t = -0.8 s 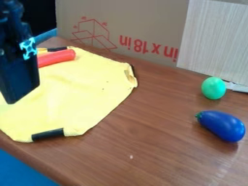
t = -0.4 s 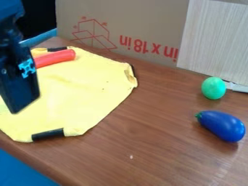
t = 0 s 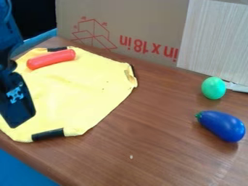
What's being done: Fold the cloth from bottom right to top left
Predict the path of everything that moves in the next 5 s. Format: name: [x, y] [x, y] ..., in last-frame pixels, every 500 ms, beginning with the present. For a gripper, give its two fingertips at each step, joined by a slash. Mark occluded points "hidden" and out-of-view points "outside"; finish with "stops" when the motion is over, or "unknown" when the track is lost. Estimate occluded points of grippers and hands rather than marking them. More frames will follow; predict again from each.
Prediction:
yellow cloth: [61, 92] [61, 92] [61, 92] [61, 92] [61, 92] [61, 92] [60, 92] [60, 91] [60, 90] [62, 85] [62, 80]
black robot gripper: [24, 118]/[23, 100] [22, 137]/[21, 117] [35, 132]/[32, 114] [43, 142]/[39, 123] [50, 147]/[46, 127] [54, 150]/[49, 130] [50, 142]/[46, 128] [44, 133]/[42, 124] [43, 115]/[43, 111] [50, 88]/[48, 84] [46, 68]/[45, 64]

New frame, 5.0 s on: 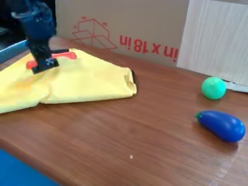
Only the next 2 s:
yellow cloth: [62, 80] [57, 73] [55, 68] [54, 67] [54, 66]
black robot gripper: [46, 68]/[45, 64] [41, 52]/[40, 49] [42, 44]/[41, 40] [45, 41]/[43, 38] [46, 40]/[45, 36]

